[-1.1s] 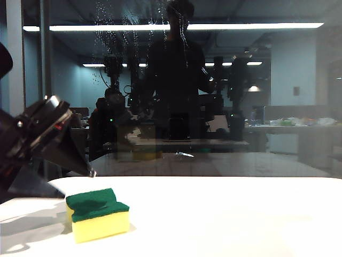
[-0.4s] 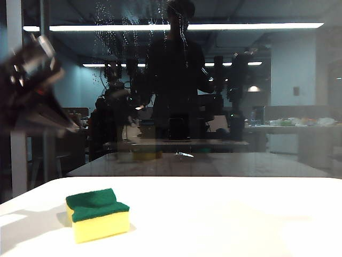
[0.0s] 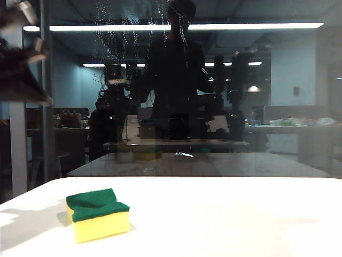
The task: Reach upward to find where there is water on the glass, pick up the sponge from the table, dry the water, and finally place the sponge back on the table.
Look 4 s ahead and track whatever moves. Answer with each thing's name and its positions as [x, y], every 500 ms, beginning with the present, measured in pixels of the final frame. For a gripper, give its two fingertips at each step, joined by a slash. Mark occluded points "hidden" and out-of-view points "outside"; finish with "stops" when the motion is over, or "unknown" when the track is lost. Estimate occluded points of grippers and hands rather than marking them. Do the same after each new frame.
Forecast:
robot's left gripper: [48, 102]/[48, 102] outside outside outside outside outside outside outside outside

